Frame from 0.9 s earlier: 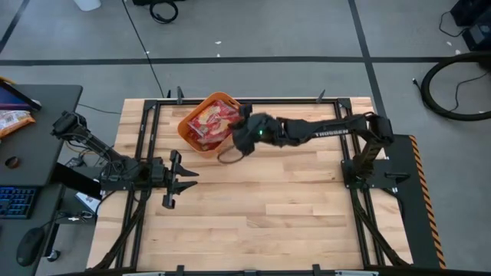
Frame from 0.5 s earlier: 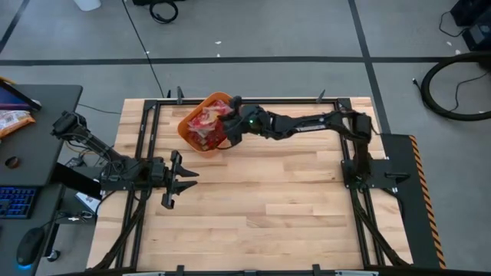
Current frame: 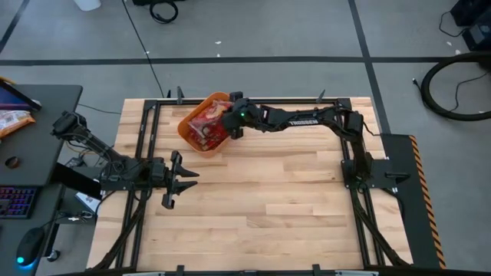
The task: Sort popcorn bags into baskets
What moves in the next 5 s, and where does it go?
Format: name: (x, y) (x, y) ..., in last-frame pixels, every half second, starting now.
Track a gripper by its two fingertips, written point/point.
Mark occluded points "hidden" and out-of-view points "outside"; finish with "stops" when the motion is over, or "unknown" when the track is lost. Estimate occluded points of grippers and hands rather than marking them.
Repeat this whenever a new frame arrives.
robot's left gripper: (199, 175)/(198, 182) (199, 176)/(198, 182) (199, 176)/(198, 183) (198, 181)/(196, 188) (198, 178)/(197, 185) (187, 174)/(184, 181) (183, 173)/(181, 179) (182, 169)/(180, 175) (181, 164)/(180, 170) (181, 156)/(181, 161) (182, 157)/(183, 164)
robot's right gripper: (222, 112)/(222, 111) (227, 125)/(226, 120) (240, 131)/(239, 126) (272, 146)/(272, 142) (294, 167)/(295, 163) (297, 170)/(298, 165) (304, 166)/(305, 162) (308, 166)/(308, 163) (309, 166)/(309, 163) (309, 166)/(308, 163) (308, 162)/(308, 158)

